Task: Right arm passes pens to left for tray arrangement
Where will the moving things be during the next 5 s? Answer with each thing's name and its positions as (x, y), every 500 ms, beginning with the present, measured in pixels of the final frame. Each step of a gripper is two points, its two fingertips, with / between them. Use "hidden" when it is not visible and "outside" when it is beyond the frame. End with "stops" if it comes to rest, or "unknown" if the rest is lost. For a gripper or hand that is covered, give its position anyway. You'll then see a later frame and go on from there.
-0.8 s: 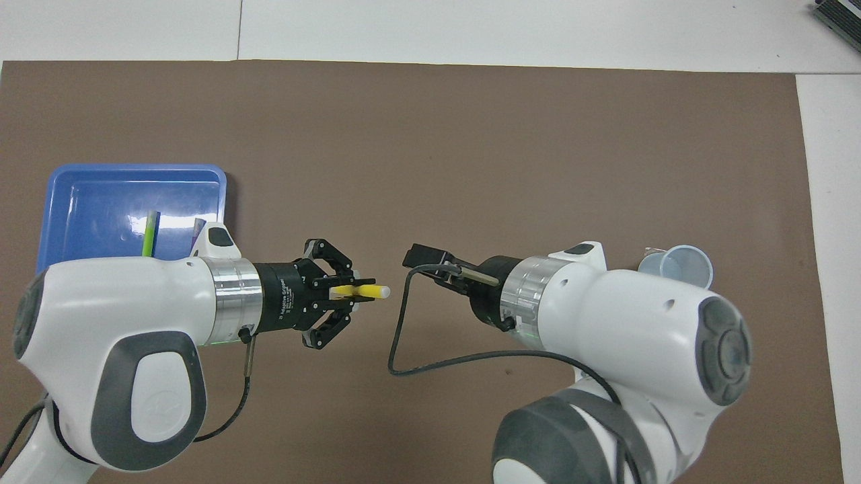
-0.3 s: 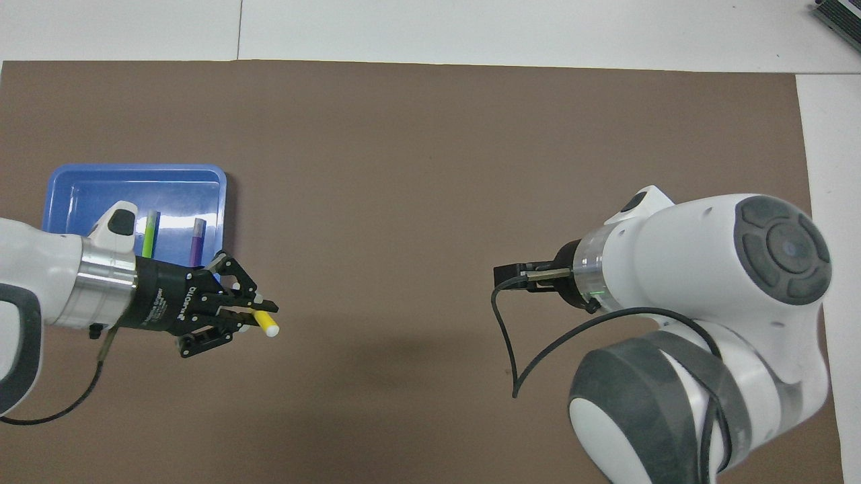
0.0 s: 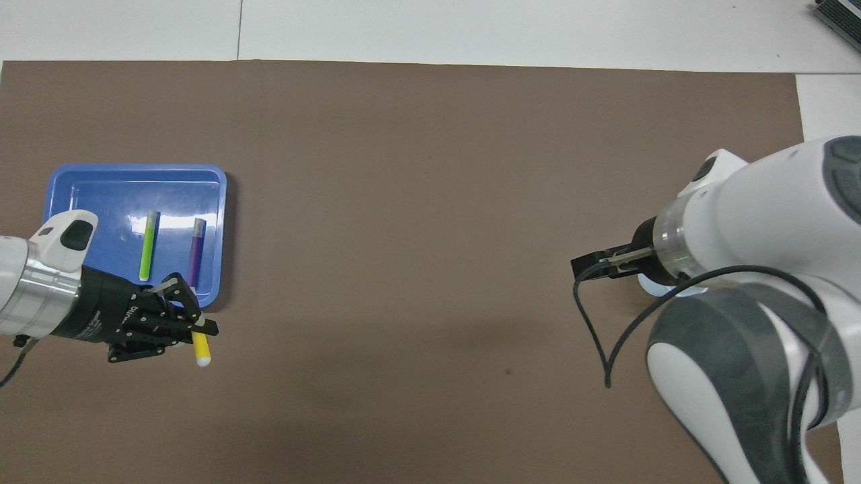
yellow pen: (199, 339) (113, 328) (80, 295) (84, 271) (102, 251) (107, 243) stops
robot's left gripper: (216, 327)/(208, 336) (127, 339)/(116, 341) (78, 303)/(67, 302) (92, 274)/(81, 273) (107, 256)/(97, 255) (114, 246)/(102, 245) (129, 246)/(80, 242) (116, 235)/(64, 231) (100, 229)/(41, 223) (126, 225)/(60, 222) (107, 235)/(37, 235)
robot's right gripper: (638, 262)/(576, 273) (693, 220)/(633, 241) (706, 232)/(646, 251) (752, 230)/(689, 243) (764, 233)/(700, 245) (793, 228)/(727, 237) (796, 225)/(729, 235) (797, 225)/(730, 235) (810, 226)/(742, 234) stops

